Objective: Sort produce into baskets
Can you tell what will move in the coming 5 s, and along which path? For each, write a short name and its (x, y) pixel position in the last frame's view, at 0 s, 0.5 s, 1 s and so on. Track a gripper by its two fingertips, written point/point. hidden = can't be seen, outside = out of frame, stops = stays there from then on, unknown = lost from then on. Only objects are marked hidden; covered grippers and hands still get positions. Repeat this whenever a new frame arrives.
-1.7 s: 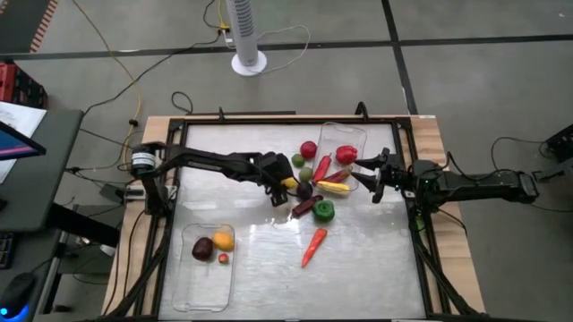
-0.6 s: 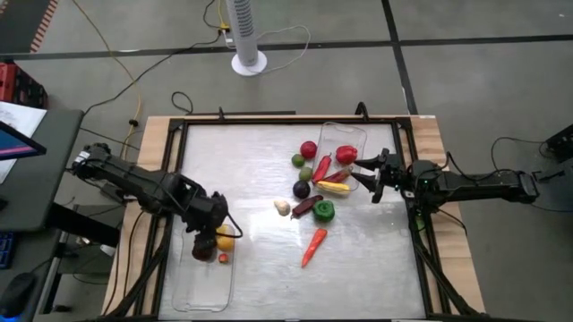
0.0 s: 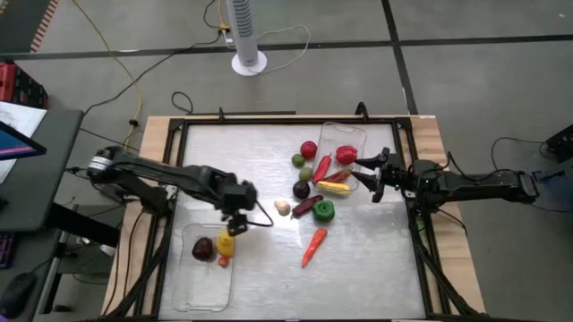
white garlic bulb: (283, 207) hidden hidden hidden hidden hidden hidden hidden hidden hidden (326, 166)
robot's left gripper: (243, 202)/(246, 218) (276, 196)/(277, 212) (289, 198)/(288, 215) (286, 203)/(285, 216) (283, 207)/(283, 212) (279, 197)/(279, 210) (275, 198)/(274, 215) (274, 203)/(273, 211) (289, 195)/(288, 202) (320, 164)/(321, 171) (323, 161)/(326, 178)

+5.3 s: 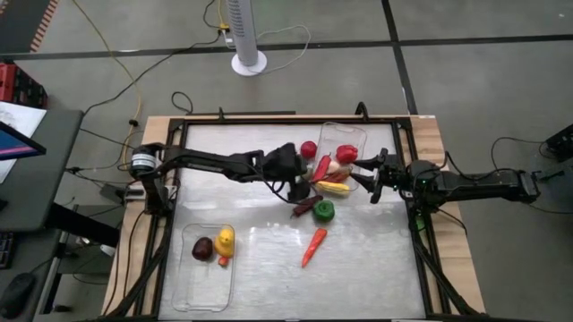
dark purple onion: (302, 190) (302, 190) (300, 190) (304, 171) (314, 168) (323, 168) (327, 165) (332, 162) stops
robot's left gripper: (310, 165)/(313, 182) (300, 174)/(305, 191) (300, 180)/(304, 197) (299, 160)/(305, 175) (316, 157)/(322, 173) (315, 156)/(321, 177) (302, 147)/(309, 165) (312, 149)/(317, 167) (294, 132)/(304, 147) (292, 147)/(301, 162) (294, 152)/(302, 166)

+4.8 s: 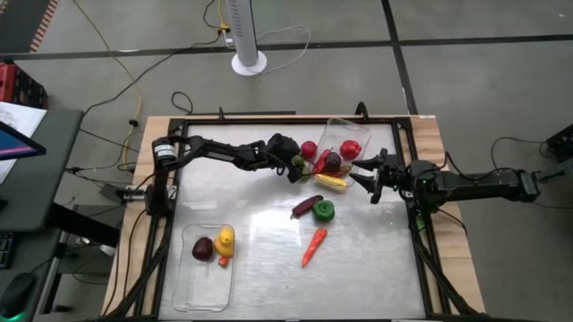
green lime: (298, 160) (295, 161) (275, 182) (255, 203) (238, 219) hidden (209, 238) stops
olive green kiwi: (304, 172) (291, 194) (295, 193) (299, 192) (302, 191) (302, 191) (302, 191) (302, 191) (302, 191) hidden hidden
purple sweet potato: (306, 207) (306, 207) (306, 207) (306, 207) (306, 207) (306, 207) (306, 207) (306, 207) (306, 206) (313, 190) (322, 174)
green bell pepper: (323, 211) (323, 211) (323, 211) (323, 211) (323, 211) (323, 211) (323, 211) (323, 211) (323, 211) (327, 216) (330, 221)
robot's left gripper: (296, 149)/(304, 164) (294, 155)/(300, 165) (299, 152)/(303, 161) (285, 171)/(285, 182) (229, 222)/(229, 233) (214, 223)/(219, 242) (272, 200)/(277, 219) (299, 201)/(303, 217) (300, 203)/(304, 216) (299, 199)/(301, 206) (313, 171)/(315, 178)

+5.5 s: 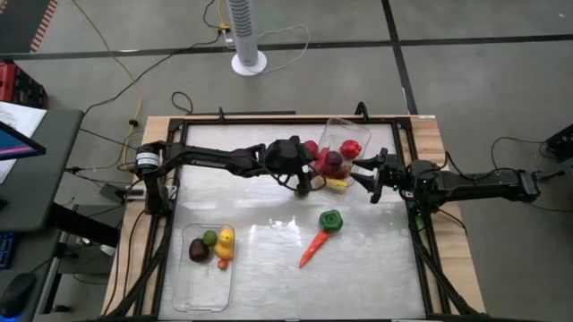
olive green kiwi: (302, 191) (302, 191) (302, 191) (302, 191) (299, 193) hidden hidden hidden (218, 234) stops
orange mango: (224, 250) (224, 250) (224, 250) (224, 250) (224, 250) (224, 252) (224, 254) (222, 259) stops
small strawberry: (222, 264) (222, 264) (222, 264) (222, 264) (222, 264) (222, 266) (221, 268) (220, 273) stops
robot's left gripper: (319, 158)/(323, 169) (302, 167)/(307, 183) (302, 177)/(308, 195) (304, 181)/(309, 196) (303, 186)/(305, 194) (272, 224)/(271, 232) (224, 234)/(225, 244) (220, 223)/(224, 241) (255, 223)/(257, 240) (296, 222)/(296, 242) (329, 204)/(329, 224)

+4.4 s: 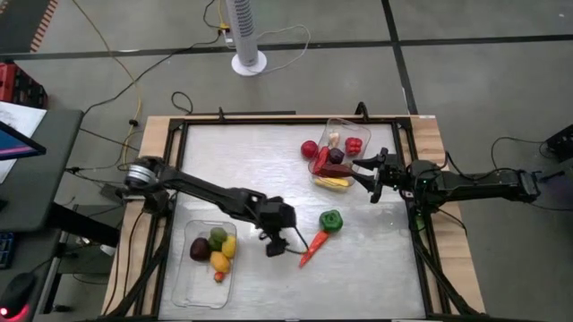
green bell pepper: (330, 221) (330, 221) (330, 221) (330, 221) (332, 216) (333, 187) (327, 165) stops
robot's left gripper: (288, 226)/(289, 244) (325, 203)/(325, 224) (335, 206)/(335, 226) (337, 210)/(338, 231) (337, 209)/(336, 229) (339, 175)/(341, 196) (331, 150)/(338, 172) (303, 129)/(309, 147) (297, 129)/(300, 147) (306, 137)/(308, 155) (309, 140)/(310, 157)

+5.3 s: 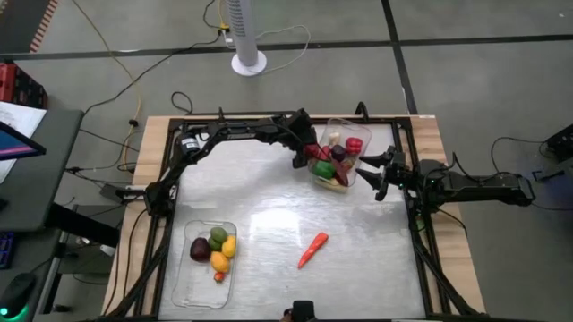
red pomegranate: (311, 149) (303, 138) (278, 180) (249, 236) (217, 242) (218, 242) (217, 264) (217, 281) stops
orange carrot: (312, 249) (312, 249) (312, 249) (312, 249) (312, 249) (312, 249) (312, 249) (312, 249) (312, 249) (310, 247) (298, 240)
orange mango: (219, 262) (219, 262) (219, 262) (219, 262) (219, 262) (219, 262) (207, 277) (198, 289) stops
small strawberry: (218, 277) (218, 277) (218, 277) (218, 277) (218, 277) (218, 277) (214, 289) (212, 298) stops
robot's left gripper: (310, 142)/(311, 156) (302, 130)/(304, 143) (291, 174)/(289, 180) (253, 228)/(251, 239) (222, 226)/(225, 243) (224, 230)/(229, 246) (218, 236)/(225, 257) (276, 220)/(280, 241) (315, 221)/(318, 241) (319, 227)/(322, 247) (313, 228)/(314, 238)

